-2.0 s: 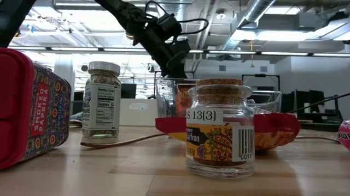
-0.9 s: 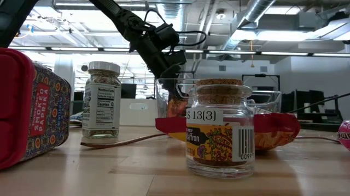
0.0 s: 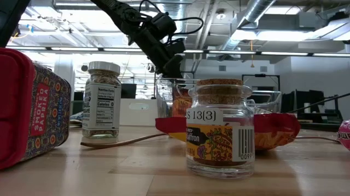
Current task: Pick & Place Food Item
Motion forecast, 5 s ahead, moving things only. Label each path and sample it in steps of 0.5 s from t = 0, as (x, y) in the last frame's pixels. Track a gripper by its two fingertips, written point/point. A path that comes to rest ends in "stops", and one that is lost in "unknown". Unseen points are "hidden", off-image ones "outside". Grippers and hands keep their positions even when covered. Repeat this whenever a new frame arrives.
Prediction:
bagel seasoning jar with white lid: (102, 100) (102, 100) (102, 100) (102, 100) (102, 100) (102, 100) (102, 100) (105, 100) (118, 87) (154, 35) (172, 49)
robot's left gripper: (183, 85)/(184, 85) (183, 52)/(185, 51) (164, 23)/(164, 19) (139, 4)/outside (129, 26)/(94, 4) (125, 68)/(88, 56) (122, 77)/(89, 70) (119, 76)/(99, 70) (126, 62)/(110, 56) (155, 13)/(150, 3) (180, 35)/(184, 29)

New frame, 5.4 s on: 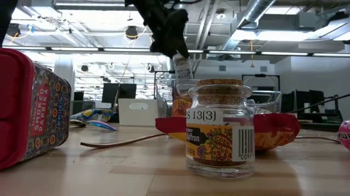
bagel seasoning jar with white lid: (183, 73) (180, 82) (177, 92) (174, 100) (173, 105) (172, 107) stops
robot's left gripper: (181, 62)/(186, 58) (178, 78)/(182, 75) (175, 83)/(180, 81) (174, 83)/(180, 82) (173, 90)/(179, 88) (171, 92)/(176, 90) (170, 91)/(177, 89) (175, 57)/(182, 52) outside outside outside

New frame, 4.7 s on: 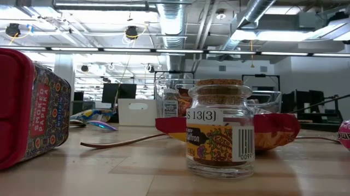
robot's left gripper: outside outside outside outside outside outside outside outside outside outside (135, 8)/outside

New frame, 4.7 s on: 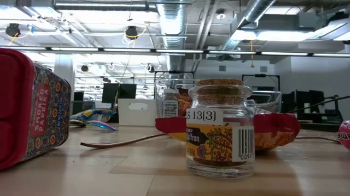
blue and white snack bag: (92, 117) (92, 117) (92, 117) (92, 117) (92, 117) (92, 117) (92, 117) (93, 115) (96, 107) (104, 91) (114, 70)
robot's left gripper: outside (118, 25)/(126, 20) (108, 62)/(115, 65) (104, 89)/(110, 93) (94, 105)/(99, 109) (96, 110)/(101, 115) (96, 112)/(100, 115) (97, 112)/(97, 112) (98, 95)/(98, 95) (102, 78)/(102, 78) (110, 57)/(110, 57)

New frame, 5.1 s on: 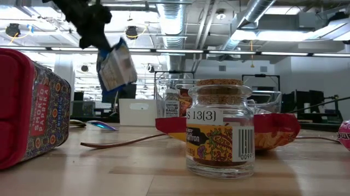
blue and white snack bag: (116, 66) (143, 13) hidden hidden hidden hidden hidden hidden hidden hidden (214, 34)
robot's left gripper: (112, 50)/(112, 50) outside outside outside outside outside outside outside outside outside outside
robot's right gripper: outside outside outside outside outside outside outside outside outside outside (210, 7)/(210, 7)

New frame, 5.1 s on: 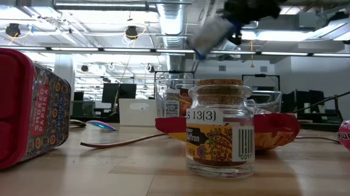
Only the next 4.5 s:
blue and white snack bag: (214, 34) (237, 59) (259, 84) (264, 99) (255, 106) (237, 108) (237, 111) stops
robot's right gripper: (217, 20)/(217, 20) (251, 53)/(251, 53) (257, 70)/(257, 70) (261, 88)/(261, 88) (249, 97)/(250, 97) (228, 94)/(233, 98) (242, 93)/(248, 95) (243, 98)/(244, 99) (243, 108)/(247, 110) (241, 111)/(244, 112)

